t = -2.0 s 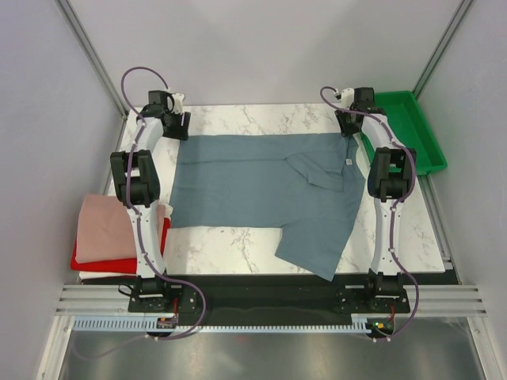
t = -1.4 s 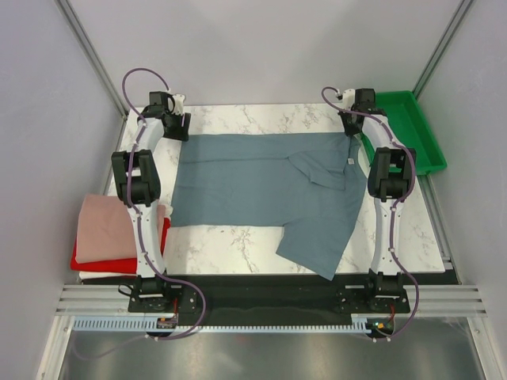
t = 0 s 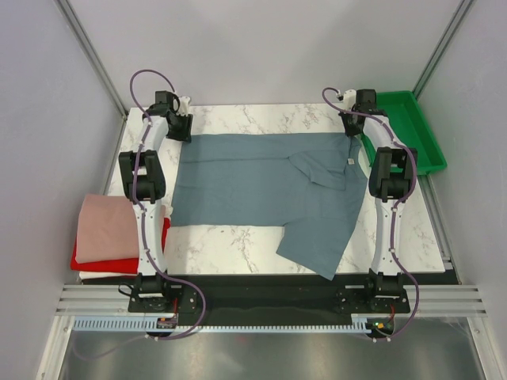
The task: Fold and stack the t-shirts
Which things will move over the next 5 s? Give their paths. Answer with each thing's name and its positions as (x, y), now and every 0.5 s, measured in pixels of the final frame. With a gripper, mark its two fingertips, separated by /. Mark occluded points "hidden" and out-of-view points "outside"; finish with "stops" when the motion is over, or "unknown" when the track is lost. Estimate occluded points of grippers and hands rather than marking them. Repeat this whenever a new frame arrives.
blue-grey t-shirt: (276, 190) (275, 188) (277, 170) (279, 137) (284, 169) (282, 218) (276, 233) (276, 227) (277, 205) (276, 196) (275, 193)
robot's left gripper: (182, 139)/(191, 141) (188, 137)/(189, 137) (187, 130)/(187, 130) (165, 95)/(165, 95) (139, 146)/(139, 146) (140, 151)/(140, 151) (183, 186)/(183, 186) (183, 172)/(183, 172) (184, 154)/(184, 154) (182, 146)/(182, 146) (170, 137)/(179, 139)
robot's right gripper: (347, 134)/(348, 133) (346, 134)/(346, 134) (352, 119)/(352, 119) (382, 77)/(382, 77) (426, 109)/(427, 108) (427, 121)/(427, 121) (357, 168)/(357, 168) (349, 151)/(349, 151) (349, 135)/(349, 135) (348, 133)/(348, 133) (341, 124)/(347, 120)

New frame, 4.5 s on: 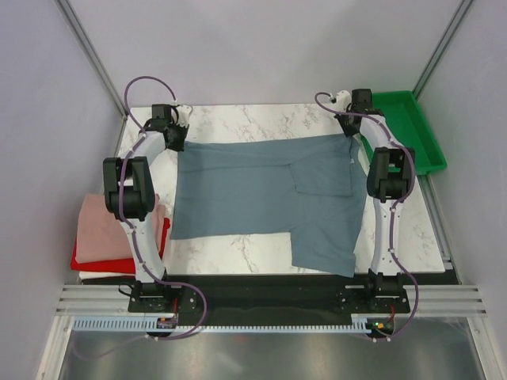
robot's left gripper: (181, 146)/(181, 146) (167, 133)/(177, 135) (164, 128)/(175, 132) (172, 168)/(184, 173) (172, 169)/(183, 174) (167, 169)/(179, 175) (167, 172)/(178, 178) (166, 179)/(177, 185) (167, 189)/(177, 197) (171, 225)/(177, 233) (171, 229)/(178, 238)
robot's right gripper: (347, 133)/(347, 132) (342, 121)/(349, 117) (339, 135)/(347, 126) (344, 239)/(343, 227) (352, 266)/(346, 256) (355, 274)/(349, 265) (353, 276)/(348, 268) (348, 272)/(348, 271) (345, 251)/(345, 251) (341, 234)/(341, 234) (339, 231)/(339, 231)

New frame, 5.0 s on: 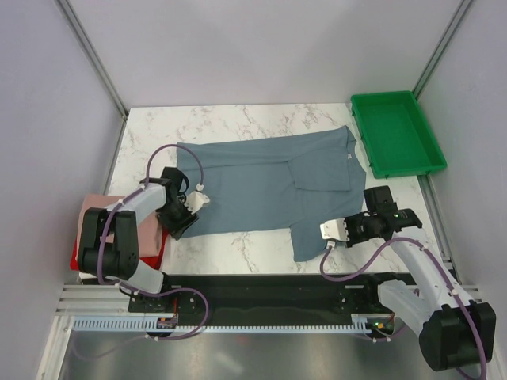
blue-grey t-shirt: (275, 190) (275, 189) (275, 187) (275, 176) (273, 170) (273, 166) stops
robot's left gripper: (171, 229)/(178, 238) (174, 232)/(176, 234) (175, 227)/(175, 227) (181, 200)/(181, 200) (181, 186)/(181, 186) (184, 172)/(184, 172) (179, 170)/(181, 171) (171, 167)/(178, 171) (182, 178)/(186, 180) (198, 189)/(200, 190) (199, 189)/(201, 190)
robot's right gripper: (339, 231)/(339, 231) (338, 230)/(338, 230) (340, 211)/(340, 211) (344, 175)/(344, 175) (346, 151)/(346, 151) (337, 124)/(337, 124) (332, 116)/(333, 114) (352, 123)/(357, 119) (339, 157)/(343, 154) (297, 138)/(300, 133) (294, 141)/(298, 136)

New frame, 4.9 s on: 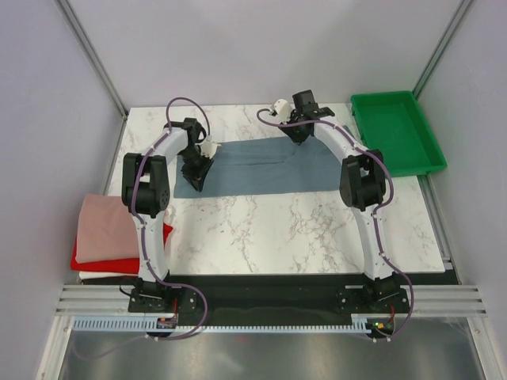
robot's right gripper: (294, 141)/(297, 136) (299, 148)/(301, 145) (302, 142)/(302, 142) (299, 134)/(302, 131) (287, 135)/(289, 133) (290, 148)/(290, 148) (298, 146)/(299, 144) (299, 147)/(303, 143) (301, 152)/(304, 149) (301, 151)/(301, 151) (297, 144)/(297, 144)

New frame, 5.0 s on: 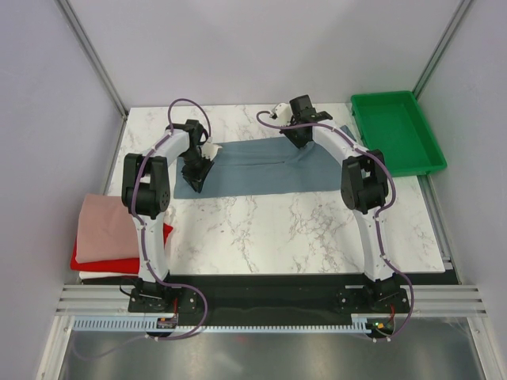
robot's left gripper: (198, 190)/(200, 192) (198, 190)/(200, 192) (198, 191)/(200, 192) (198, 191)/(200, 192) (198, 191)/(200, 192) (198, 191)/(201, 192) (198, 192)/(200, 193) (191, 176)/(195, 180) (190, 189)/(193, 193) (192, 190)/(195, 195) (205, 211)/(208, 216)
robot's right gripper: (296, 144)/(297, 144) (298, 144)/(299, 142) (299, 148)/(301, 146) (299, 147)/(302, 144) (301, 145)/(301, 145) (295, 141)/(295, 141) (287, 136)/(287, 136) (283, 123)/(291, 116) (311, 153)/(320, 147) (315, 163)/(323, 159) (306, 143)/(313, 138)

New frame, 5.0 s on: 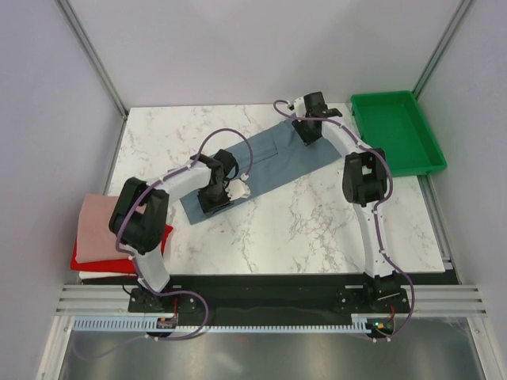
blue-grey t-shirt: (267, 164) (267, 164) (267, 164) (267, 166) (269, 182) (274, 188) (274, 188) (276, 189) (282, 192) (287, 192) (287, 192)
robot's left gripper: (205, 211)/(208, 216) (200, 212)/(203, 219) (196, 221)/(199, 227) (198, 223)/(198, 223) (237, 257)/(237, 257) (278, 266)/(277, 272) (263, 219)/(264, 225) (257, 242)/(258, 247) (284, 254)/(285, 258) (276, 204)/(280, 216) (251, 142)/(258, 144)
robot's right gripper: (306, 143)/(313, 138) (314, 126)/(323, 120) (316, 142)/(326, 136) (317, 147)/(327, 141) (317, 157)/(325, 151) (310, 146)/(318, 140) (314, 143)/(324, 138) (313, 156)/(322, 152) (310, 147)/(318, 141) (311, 141)/(320, 135) (304, 131)/(314, 125)

